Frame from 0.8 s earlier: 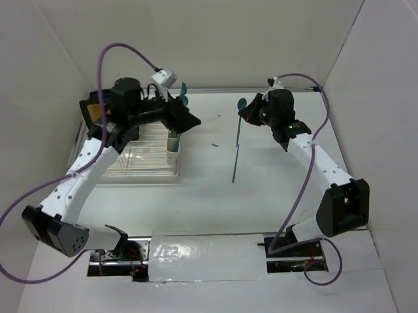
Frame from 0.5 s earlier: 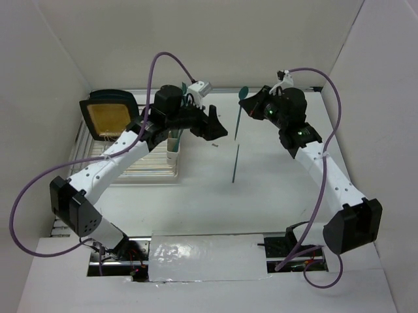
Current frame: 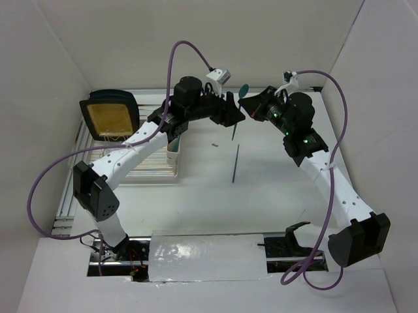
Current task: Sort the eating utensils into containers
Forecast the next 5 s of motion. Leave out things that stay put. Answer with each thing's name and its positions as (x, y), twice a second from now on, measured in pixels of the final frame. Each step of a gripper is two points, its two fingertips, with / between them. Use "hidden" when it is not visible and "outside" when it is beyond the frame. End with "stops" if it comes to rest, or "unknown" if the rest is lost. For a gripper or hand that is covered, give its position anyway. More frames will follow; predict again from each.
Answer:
teal spoon: (239, 111) (238, 109) (202, 80) (170, 72) (167, 79) (174, 91) (178, 101) (180, 107) stops
robot's left gripper: (235, 111)/(245, 117) (242, 113)/(243, 114) (208, 84)/(209, 84) (169, 71)/(170, 72) (178, 81)/(178, 82) (183, 91)/(184, 92) (184, 100)/(184, 101) (181, 99)/(184, 104) (171, 77)/(178, 88) (132, 57)/(153, 75) (127, 79)/(149, 94)
robot's right gripper: (240, 100)/(240, 100) (237, 94)/(248, 97) (249, 84)/(270, 92) (240, 123)/(260, 129) (239, 124)/(259, 129) (240, 124)/(259, 129) (239, 126)/(259, 131) (238, 127)/(258, 132) (229, 141)/(248, 145) (230, 160)/(240, 162) (234, 171)/(236, 171)

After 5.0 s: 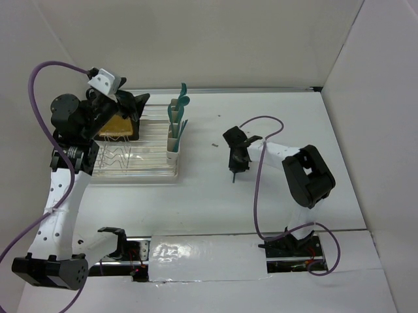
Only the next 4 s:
teal chopstick: (236, 164) (231, 165) (214, 126) (214, 117) (209, 112) (174, 105) (171, 128) (177, 133) (180, 135)
robot's left gripper: (127, 78)/(149, 93) (145, 86)/(163, 99) (182, 99)/(198, 103) (204, 98)/(220, 100) (222, 96)/(222, 96) (184, 89)/(184, 89) (183, 115)/(183, 115) (186, 121)/(186, 121) (174, 102)/(185, 118)
robot's right gripper: (234, 171)/(236, 171) (231, 171)/(231, 171) (215, 136)/(215, 136) (215, 128)/(215, 128) (212, 123)/(220, 122) (234, 100)/(254, 104) (230, 123)/(250, 127) (233, 125)/(253, 130) (236, 118)/(257, 123)

